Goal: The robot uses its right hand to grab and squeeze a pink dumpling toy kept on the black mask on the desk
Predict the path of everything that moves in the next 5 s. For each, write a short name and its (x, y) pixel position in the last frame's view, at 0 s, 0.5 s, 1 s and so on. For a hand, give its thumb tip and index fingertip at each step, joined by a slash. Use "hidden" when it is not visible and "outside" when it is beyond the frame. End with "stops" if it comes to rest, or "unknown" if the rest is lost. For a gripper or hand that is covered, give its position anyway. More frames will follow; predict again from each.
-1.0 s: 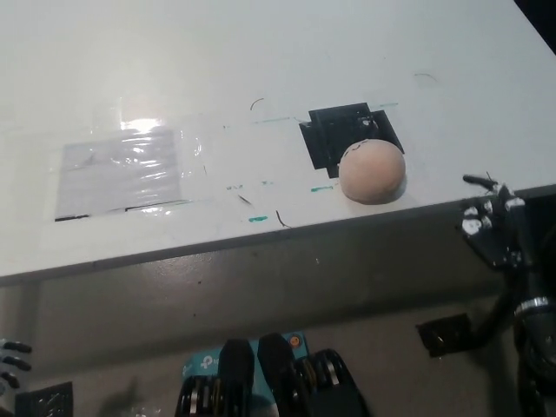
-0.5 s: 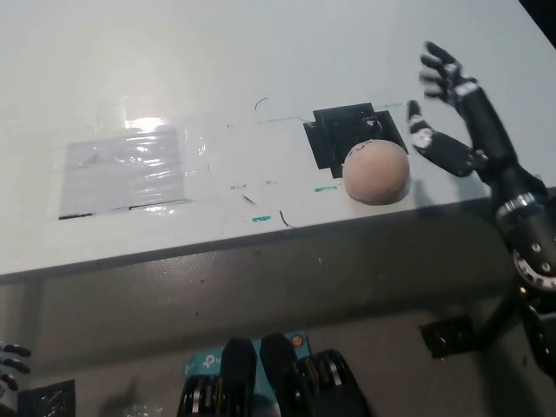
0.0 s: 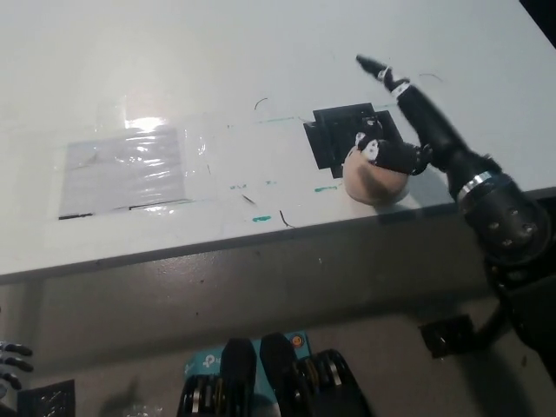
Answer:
pink dumpling toy: (376, 172) (374, 168) (362, 170) (342, 184) (362, 168) (388, 128) (384, 141) (388, 164) hidden (400, 172) (400, 173)
right robot hand: (365, 121)/(358, 57) (352, 146)/(364, 106) (333, 162)/(355, 130) (313, 170)/(319, 157) (329, 158)/(338, 140) (356, 102)/(362, 100) (350, 132)/(353, 103) (354, 160)/(356, 103) (331, 170)/(348, 85) (332, 148)/(347, 62) (411, 84)/(414, 18)
left robot hand: (4, 390)/(31, 353) (4, 388)/(32, 351) (5, 380)/(33, 341) (5, 376)/(34, 336) (7, 377)/(34, 337) (5, 374)/(33, 334) (4, 367)/(32, 327) (4, 367)/(30, 328) (3, 368)/(30, 328) (2, 374)/(28, 333) (1, 376)/(27, 337)

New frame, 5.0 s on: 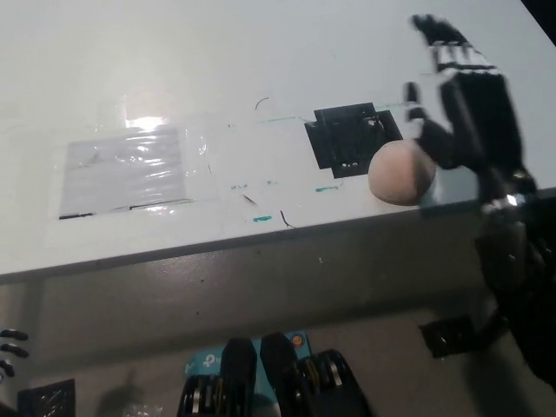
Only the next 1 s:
right robot hand: (411, 84)/(414, 18) (485, 199)/(475, 175) (505, 231)/(503, 211)

